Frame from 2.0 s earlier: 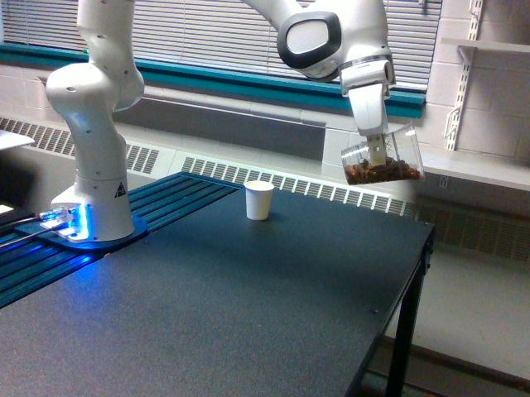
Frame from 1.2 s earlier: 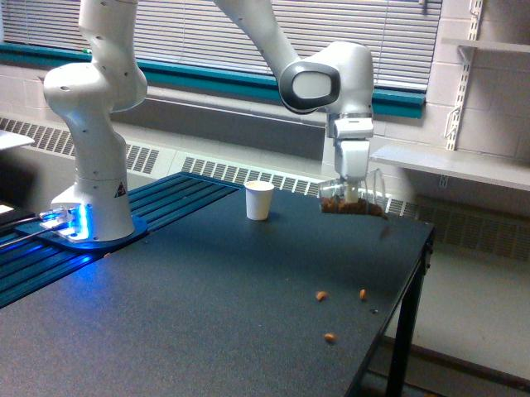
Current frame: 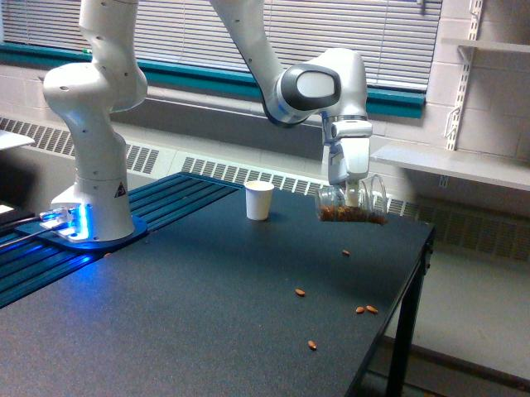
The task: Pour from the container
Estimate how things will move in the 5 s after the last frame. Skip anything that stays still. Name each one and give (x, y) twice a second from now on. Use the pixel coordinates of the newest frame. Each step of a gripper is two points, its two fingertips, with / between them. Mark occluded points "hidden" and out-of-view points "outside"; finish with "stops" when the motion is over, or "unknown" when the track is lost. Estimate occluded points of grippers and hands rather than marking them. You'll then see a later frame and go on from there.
clear plastic container: (352, 201) (355, 201) (357, 207) (378, 199) (396, 190) (388, 188) (369, 183) (357, 174) (344, 165) (329, 159) (316, 151)
brown almonds: (349, 214) (353, 215) (352, 221) (373, 214) (389, 203) (383, 200) (364, 196) (351, 187) (339, 178) (326, 172) (314, 163)
gripper: (348, 205)/(347, 205) (352, 206)/(351, 206) (352, 211)/(351, 212) (369, 210)/(368, 210) (392, 196)/(390, 196) (386, 193)/(384, 193) (367, 188)/(365, 189) (357, 172)/(355, 173) (343, 167)/(342, 167) (327, 165)/(325, 166) (314, 156)/(313, 157)

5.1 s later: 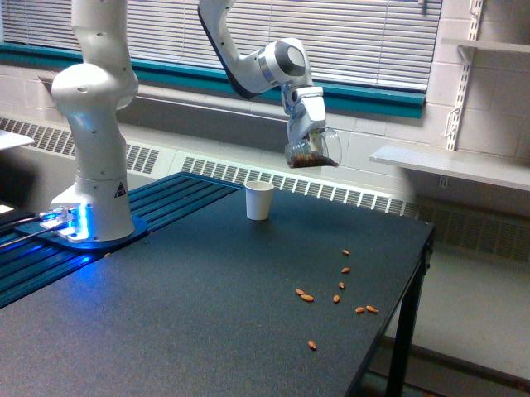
clear plastic container: (314, 149) (303, 148) (293, 145) (279, 146) (265, 147) (252, 147) (245, 151) (242, 151) (235, 152) (229, 154) (226, 156)
brown almonds: (311, 161) (300, 160) (289, 158) (276, 158) (262, 158) (249, 157) (241, 160) (239, 161) (232, 162) (226, 164) (223, 165)
gripper: (312, 155)/(311, 156) (302, 153)/(301, 154) (290, 151)/(289, 152) (281, 146)/(280, 147) (263, 151)/(262, 152) (251, 149)/(250, 150) (243, 153)/(242, 154) (241, 154)/(241, 154) (234, 154)/(234, 155) (228, 156)/(228, 157) (225, 158)/(226, 159)

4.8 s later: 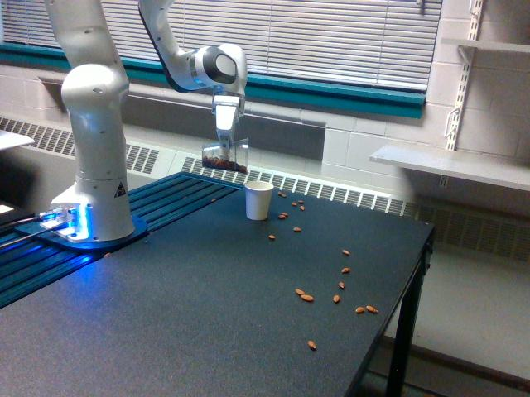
clear plastic container: (226, 156) (225, 157) (229, 160) (233, 163) (239, 166) (240, 167) (240, 167) (241, 165) (240, 164) stops
brown almonds: (224, 165) (223, 166) (227, 169) (231, 172) (238, 175) (243, 178) (249, 181) (256, 192) (258, 197) stops
gripper: (226, 158)/(226, 158) (225, 159)/(225, 159) (228, 160)/(228, 161) (231, 165)/(231, 165) (237, 167)/(237, 167) (239, 168)/(238, 168) (238, 168)/(238, 168) (239, 167)/(239, 167) (239, 166)/(239, 166) stops

